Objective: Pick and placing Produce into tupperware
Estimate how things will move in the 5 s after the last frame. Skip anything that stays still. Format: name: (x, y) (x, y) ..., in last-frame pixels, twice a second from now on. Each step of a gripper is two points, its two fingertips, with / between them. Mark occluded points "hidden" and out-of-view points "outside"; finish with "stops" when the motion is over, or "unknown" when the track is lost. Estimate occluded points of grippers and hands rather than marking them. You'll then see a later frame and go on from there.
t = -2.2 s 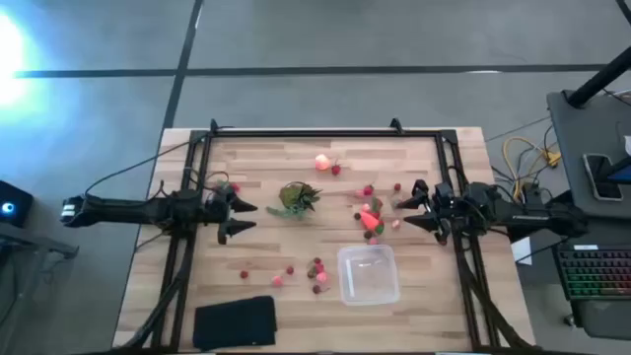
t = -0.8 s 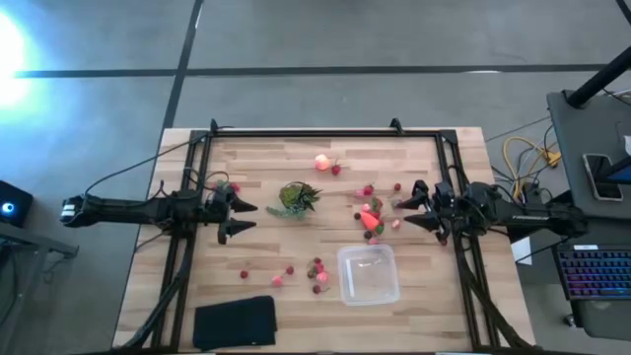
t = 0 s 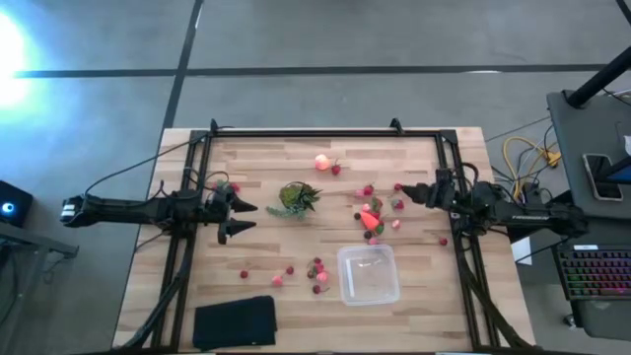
robot's right gripper: (405, 187)/(399, 186) (433, 139)/(433, 133) (417, 169)/(427, 162) (430, 219)/(440, 211) (435, 233)/(450, 231) (426, 240)/(438, 233) (433, 248)/(434, 234) (442, 251)/(445, 238) (436, 252)/(441, 241) (426, 245)/(438, 241) (436, 250)/(451, 253)

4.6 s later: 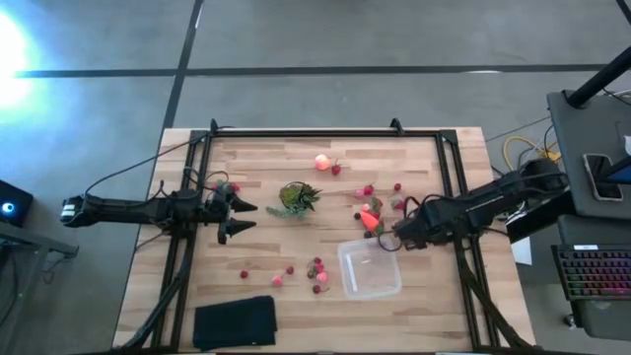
robot's right gripper: (427, 246)/(440, 243) (437, 250)/(452, 254) (440, 243)/(454, 247) (439, 238)/(452, 243) (440, 239)/(447, 242) (430, 241)/(437, 243) (398, 239)/(404, 239) (398, 268)/(402, 264) (385, 283)/(389, 278) (373, 283)/(382, 272) (375, 235)/(386, 228)

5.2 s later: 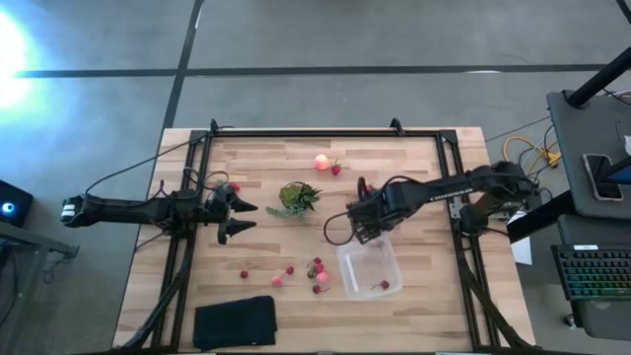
clear plastic container: (370, 269) (370, 269) (370, 280) stops
red cherry with stem: (385, 285) (385, 285) (382, 300) stops
robot's right gripper: (373, 229)/(383, 222) (371, 232)/(379, 227) (380, 245)/(388, 239) (384, 249)/(390, 244) (380, 245)/(386, 239) (379, 244)/(385, 238) (380, 242)/(384, 238) (381, 230)/(385, 227) (383, 270)/(387, 266) (384, 292)/(389, 285) (390, 267)/(400, 254)

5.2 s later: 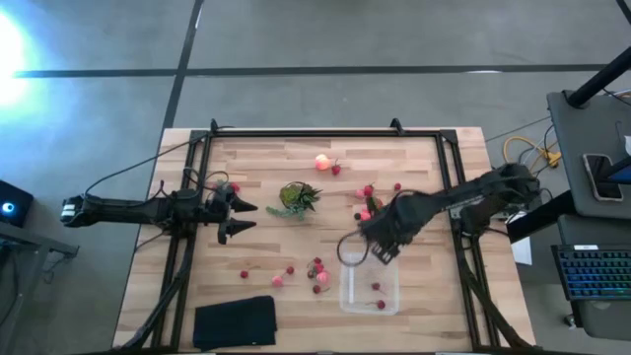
robot's right gripper: (394, 247)/(404, 237) (393, 230)/(403, 221) (390, 229)/(400, 221) (393, 228)/(398, 223) (377, 237)/(381, 233) (381, 283)/(384, 276) (382, 276)/(390, 263) (394, 213)/(408, 204) (393, 207)/(404, 196) stops

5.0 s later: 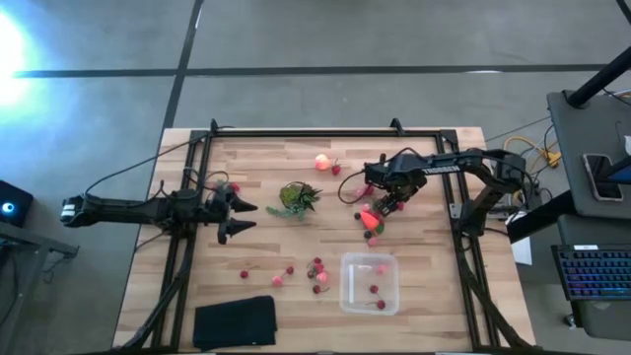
strawberry with green leaves: (397, 204) (396, 206) hidden hidden hidden hidden (365, 300) stops
robot's right gripper: (393, 207)/(403, 199) (393, 210)/(401, 204) (392, 209)/(399, 204) (384, 240)/(391, 235) (379, 291)/(386, 285) (376, 288)/(388, 278) (391, 215)/(405, 207) (393, 187)/(407, 185) (392, 185)/(405, 185) stops

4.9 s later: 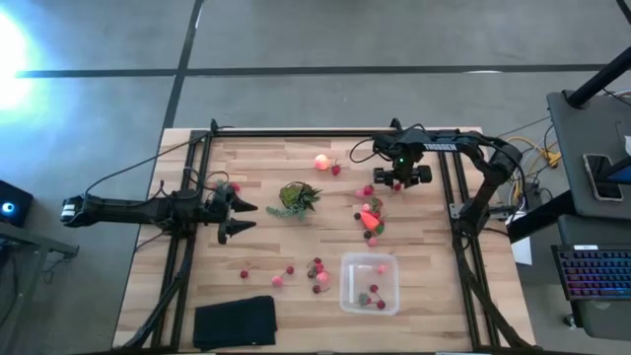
small red cherry: (397, 187) (396, 190) (394, 193) (393, 195) hidden hidden hidden (356, 266) stops
robot's right gripper: (392, 189)/(403, 189) (394, 189)/(401, 189) (392, 190)/(398, 190) (387, 221)/(392, 219) (381, 264)/(387, 260) (376, 251)/(386, 244) (375, 224)/(384, 216) (366, 230)/(374, 222) (361, 230)/(371, 222) (358, 227)/(367, 220) (355, 229)/(367, 221)

